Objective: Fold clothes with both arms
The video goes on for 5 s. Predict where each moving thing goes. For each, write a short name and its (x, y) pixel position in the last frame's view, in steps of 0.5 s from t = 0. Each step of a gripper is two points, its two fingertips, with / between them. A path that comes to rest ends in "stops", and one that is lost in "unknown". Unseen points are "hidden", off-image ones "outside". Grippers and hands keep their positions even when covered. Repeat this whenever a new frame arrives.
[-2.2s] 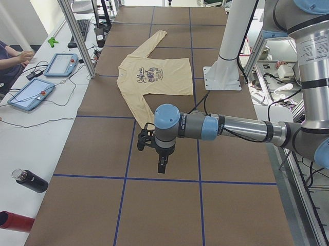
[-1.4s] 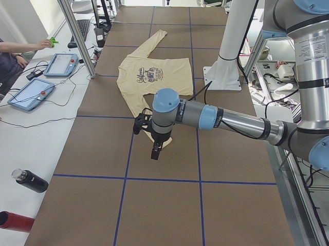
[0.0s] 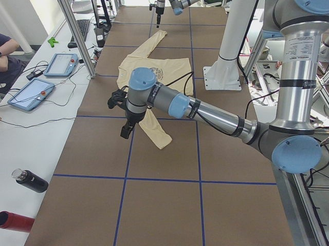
robot's right gripper: (157, 28)/(157, 24) (158, 31)/(158, 27) (159, 32)/(159, 29) (160, 32)/(160, 30) (160, 32)/(160, 30) (161, 32)/(161, 30) (159, 31)/(159, 31) (154, 28)/(154, 28) (146, 29)/(146, 29) (143, 43)/(143, 43) (141, 61)/(141, 61)

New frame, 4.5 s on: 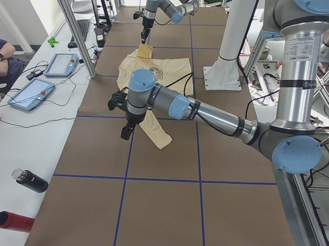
robot's left gripper: (127, 138)/(137, 124) (127, 140)/(137, 125) (127, 140)/(137, 126) (127, 140)/(137, 126) (125, 132)/(137, 119) (135, 128)/(146, 117) (148, 131)/(158, 121) (154, 135)/(163, 125) (158, 143)/(167, 133) (162, 143)/(169, 133) (164, 141)/(167, 137)
robot's right gripper: (143, 42)/(143, 42) (141, 61)/(141, 61) (139, 73)/(139, 72) (135, 76)/(138, 73) (136, 71)/(142, 64) (145, 55)/(149, 49) (153, 37)/(153, 30) (159, 29)/(158, 23) stops

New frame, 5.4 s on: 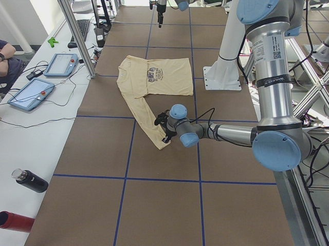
cream long-sleeve shirt: (150, 85) (150, 85) (150, 85) (151, 83) (151, 80) (152, 78) stops
robot's left gripper: (166, 142)/(169, 139) (168, 142)/(170, 140) (169, 136)/(170, 135) (160, 116)/(160, 115) (148, 82)/(148, 81) (140, 56)/(140, 55) (146, 47)/(146, 47) (148, 45)/(148, 39) (151, 50)/(152, 42) (160, 66)/(162, 57) (172, 84)/(175, 74)
robot's right gripper: (160, 28)/(158, 23) (160, 28)/(158, 23) (159, 28)/(158, 23) (159, 28)/(158, 23) (159, 28)/(158, 23) (159, 28)/(158, 23) (158, 28)/(158, 23) (158, 28)/(157, 23) (157, 30)/(157, 26) (163, 39)/(164, 34) (177, 48)/(178, 43)

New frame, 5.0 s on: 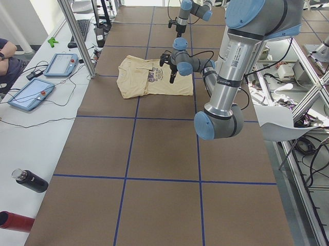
robot's left gripper: (173, 85)/(176, 75) (186, 94)/(187, 83) (191, 96)/(190, 89) (191, 95)/(191, 91) (191, 94)/(191, 91) (191, 95)/(191, 92) (192, 95)/(191, 93) (192, 93)/(192, 93) stops
robot's right gripper: (178, 48)/(179, 44) (185, 51)/(185, 46) (185, 51)/(186, 47) (185, 51)/(186, 47) (185, 51)/(186, 47) (185, 51)/(186, 47) (185, 52)/(186, 47) (186, 53)/(186, 48) (186, 56)/(186, 52) (186, 57)/(187, 56) (187, 59)/(187, 57)

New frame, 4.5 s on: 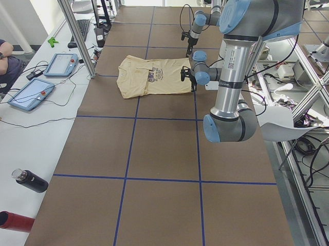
cream long-sleeve shirt: (153, 76) (153, 76) (153, 76) (153, 76) (153, 76) (158, 76) (164, 74) (171, 73) (166, 75) (160, 77) (160, 78)
robot's left gripper: (192, 92)/(192, 91) (192, 91)/(192, 91) (192, 91)/(192, 91) (192, 91)/(192, 91) (192, 91)/(192, 91) (192, 90)/(192, 90) (198, 79)/(198, 79) (211, 66)/(211, 66) (190, 73)/(190, 73) (171, 71)/(171, 71) (159, 78)/(159, 78)
robot's right gripper: (186, 57)/(187, 55) (187, 59)/(187, 57) (187, 59)/(187, 58) (188, 60)/(188, 58) (188, 60)/(188, 58) (188, 59)/(188, 59) (192, 49)/(192, 49) (201, 39)/(201, 39) (187, 43)/(187, 43) (173, 40)/(173, 40) (160, 44)/(160, 44)

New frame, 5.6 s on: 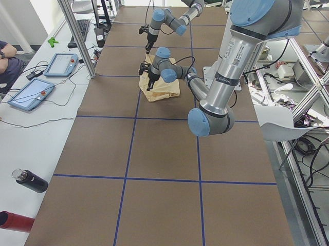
cream long-sleeve shirt: (159, 79) (159, 79) (159, 79) (159, 79) (159, 79) (159, 79) (159, 79) (158, 80) (151, 83) (145, 86) (141, 88)
robot's left gripper: (148, 90)/(148, 90) (145, 92)/(146, 89) (152, 94)/(155, 84) (170, 95)/(172, 85) (178, 96)/(180, 86) (179, 96)/(180, 88) (178, 96)/(179, 90) (177, 94)/(177, 94) (165, 98)/(165, 98) (136, 104)/(136, 103) (112, 102)/(113, 101)
robot's right gripper: (148, 54)/(148, 54) (145, 55)/(146, 54) (147, 49)/(150, 44) (149, 45)/(151, 40) stops

